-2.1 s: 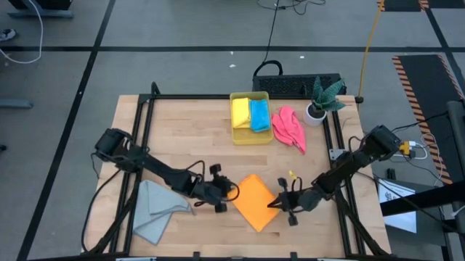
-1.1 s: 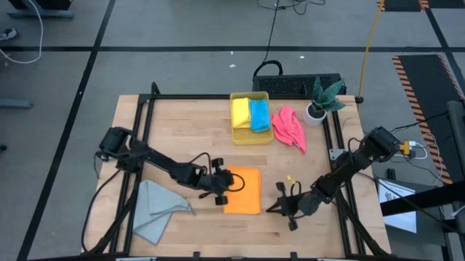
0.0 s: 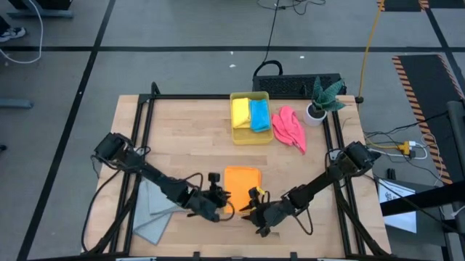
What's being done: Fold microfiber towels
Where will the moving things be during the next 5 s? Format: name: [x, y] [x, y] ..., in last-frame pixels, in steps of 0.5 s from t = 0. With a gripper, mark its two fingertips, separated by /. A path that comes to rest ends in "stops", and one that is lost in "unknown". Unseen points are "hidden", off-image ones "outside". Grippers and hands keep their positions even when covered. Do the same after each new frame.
orange microfiber towel: [242, 190] [242, 191] [240, 197] [241, 197] [244, 197] [245, 199] [246, 205] stops
robot's left gripper: [231, 194]/[231, 197] [221, 179]/[221, 181] [231, 193]/[231, 195] [230, 202]/[230, 204] [232, 203]/[231, 205] [234, 195]/[234, 198] [236, 209]/[235, 212] [234, 194]/[234, 196] [237, 198]/[236, 201] [235, 201]/[235, 204] [240, 212]/[239, 214]
robot's right gripper: [242, 216]/[240, 210] [241, 213]/[239, 207] [242, 218]/[242, 217] [244, 216]/[244, 215] [243, 214]/[243, 214] [246, 213]/[246, 213] [247, 213]/[247, 212] [248, 209]/[248, 209] [245, 195]/[245, 195] stops

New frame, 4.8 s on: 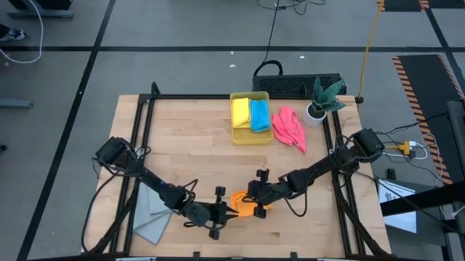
robot's left gripper: [239, 213]/[238, 216] [237, 206]/[237, 208] [234, 201]/[234, 204] [238, 203]/[238, 206] [240, 195]/[240, 197] [236, 194]/[236, 197] [234, 196]/[234, 199] [240, 195]/[240, 198] [231, 195]/[231, 197] [231, 187]/[231, 189] [227, 193]/[227, 195]
robot's right gripper: [245, 196]/[245, 196] [244, 196]/[244, 196] [247, 195]/[248, 195] [248, 196]/[248, 191] [248, 196]/[248, 191] [253, 192]/[254, 186] [258, 196]/[258, 195] [254, 196]/[254, 195] [252, 203]/[252, 202] [252, 202]/[252, 202] [252, 195]/[252, 195]

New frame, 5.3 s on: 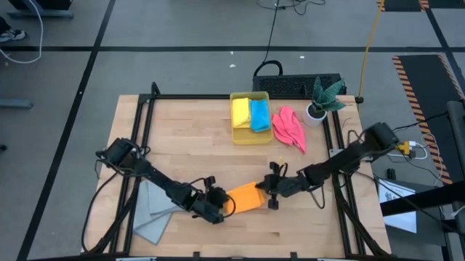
orange microfiber towel: [243, 198] [243, 195] [242, 193] [242, 193] [242, 193] [242, 191] [243, 190] [244, 175] [248, 105] [242, 123] [244, 126]
robot's left gripper: [228, 196]/[228, 199] [233, 190]/[233, 193] [229, 197]/[229, 199] [230, 197]/[230, 200] [230, 197]/[230, 199] [230, 197]/[231, 199] [229, 201]/[229, 203] [221, 201]/[221, 204] stops
robot's right gripper: [255, 188]/[255, 187] [257, 211]/[257, 211] [255, 180]/[255, 180] [252, 208]/[252, 208] [245, 219]/[242, 209] [243, 210]/[240, 201] [242, 200]/[242, 200] [244, 186]/[244, 185] [245, 110]/[245, 109] [240, 128]/[240, 128] [244, 137]/[244, 136]

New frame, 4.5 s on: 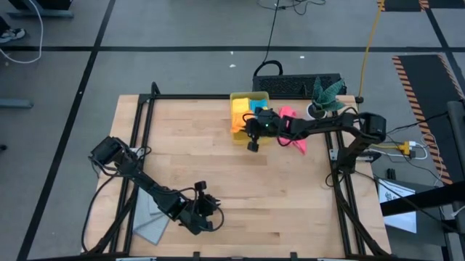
orange microfiber towel: [242, 123] [244, 126] [245, 128] [245, 128] [246, 128] [246, 130] stops
robot's left gripper: [220, 201]/[220, 203] [220, 201]/[221, 204] [221, 201]/[221, 204] [221, 201]/[221, 204] [223, 198]/[224, 200] [223, 199]/[224, 201] [223, 199]/[224, 201] [223, 199]/[224, 201] [219, 200]/[219, 203] [186, 214]/[186, 216] [185, 209]/[184, 214]
robot's right gripper: [240, 128]/[240, 128] [244, 137]/[244, 136] [245, 139]/[246, 134] [247, 137]/[248, 133] [243, 135]/[243, 134] [246, 140]/[246, 137] [243, 134]/[243, 131] [241, 137]/[241, 136] [243, 129]/[243, 129] [247, 134]/[247, 134] [263, 176]/[263, 176]

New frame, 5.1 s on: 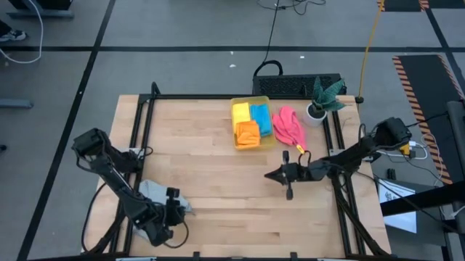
gray microfiber towel: [158, 209] [171, 206] [184, 204] [197, 202] [213, 199] [211, 199] [211, 198] [211, 198] [213, 199] [214, 201] [218, 226]
robot's left gripper: [186, 208]/[185, 214] [185, 200]/[183, 208] [190, 195]/[190, 195] [212, 183]/[212, 183] [196, 177]/[196, 177] [188, 164]/[188, 164] [187, 162]/[187, 162] [188, 162]/[188, 162] [188, 163]/[188, 163] [187, 169]/[187, 169] [182, 202]/[183, 202]
robot's right gripper: [264, 176]/[264, 176] [265, 175]/[265, 175] [265, 175]/[265, 175] [266, 175]/[266, 175] [266, 181]/[266, 181] [245, 207]/[243, 202] [245, 227]/[242, 219] [239, 232]/[236, 224] [231, 224]/[230, 218] [236, 222]/[236, 222] [262, 236]/[262, 236]

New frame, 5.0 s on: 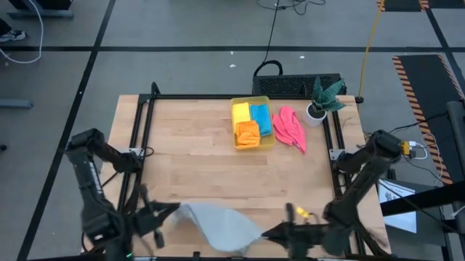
gray microfiber towel: [218, 226] [235, 220] [241, 220] [241, 225] [238, 188] [237, 184] [237, 180] [236, 176] [236, 181] [235, 186] [235, 191]
robot's left gripper: [182, 202]/[183, 202] [180, 202]/[180, 202] [184, 215]/[184, 216] [192, 188]/[192, 188] [191, 160]/[191, 161] [190, 155]/[191, 156] [190, 142]/[190, 142] [199, 145]/[199, 146] [201, 148]/[201, 149] [198, 171]/[198, 171] [191, 189]/[191, 189]
robot's right gripper: [262, 236]/[262, 236] [292, 193]/[292, 193] [299, 232]/[299, 232] [296, 187]/[296, 187] [285, 164]/[285, 164] [280, 164]/[280, 164] [279, 144]/[279, 144] [277, 149]/[277, 149] [274, 156]/[274, 156] [275, 173]/[275, 173] [276, 189]/[276, 189]

